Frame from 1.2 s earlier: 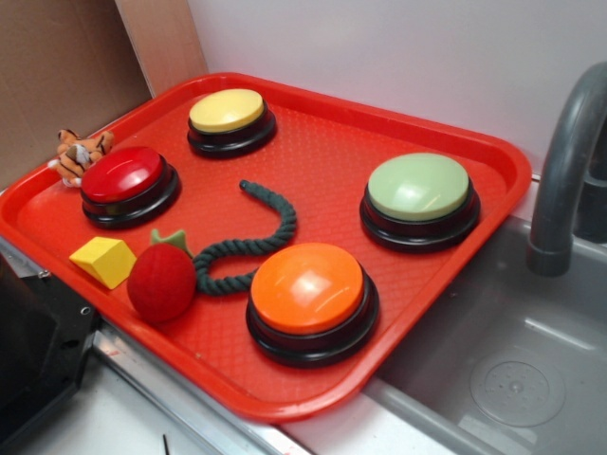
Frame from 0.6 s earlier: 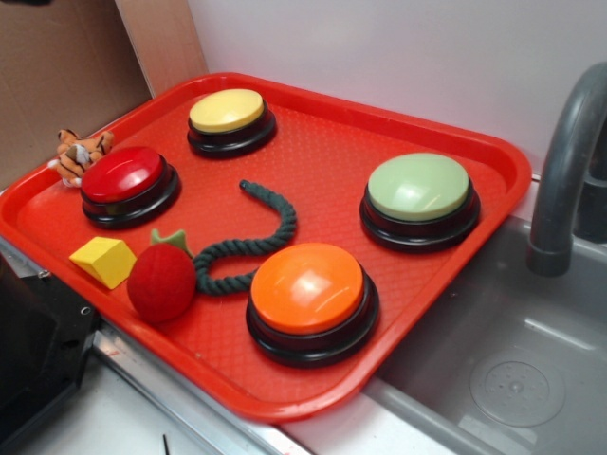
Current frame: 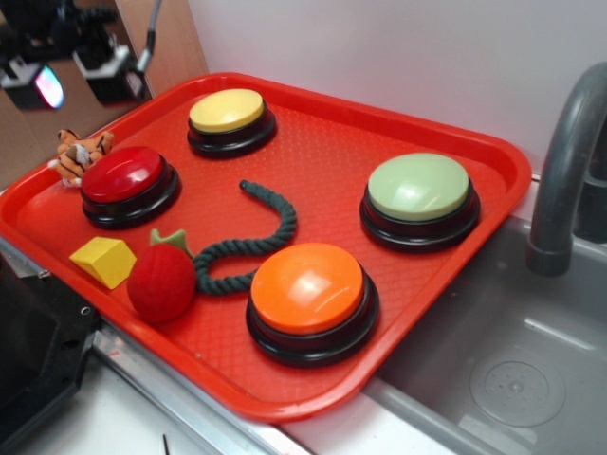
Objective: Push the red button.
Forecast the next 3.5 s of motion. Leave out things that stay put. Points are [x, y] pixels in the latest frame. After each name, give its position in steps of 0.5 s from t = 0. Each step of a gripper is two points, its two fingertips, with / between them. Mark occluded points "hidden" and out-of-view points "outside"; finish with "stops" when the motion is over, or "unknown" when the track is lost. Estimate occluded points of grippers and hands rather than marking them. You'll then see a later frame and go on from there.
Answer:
black robot gripper: [46, 108]/[112, 102] [53, 174]/[119, 173] [64, 176]/[128, 178] [63, 158]/[126, 161] [25, 92]/[89, 88] [21, 83]/[87, 80] [23, 88]/[89, 86] [25, 93]/[92, 92]

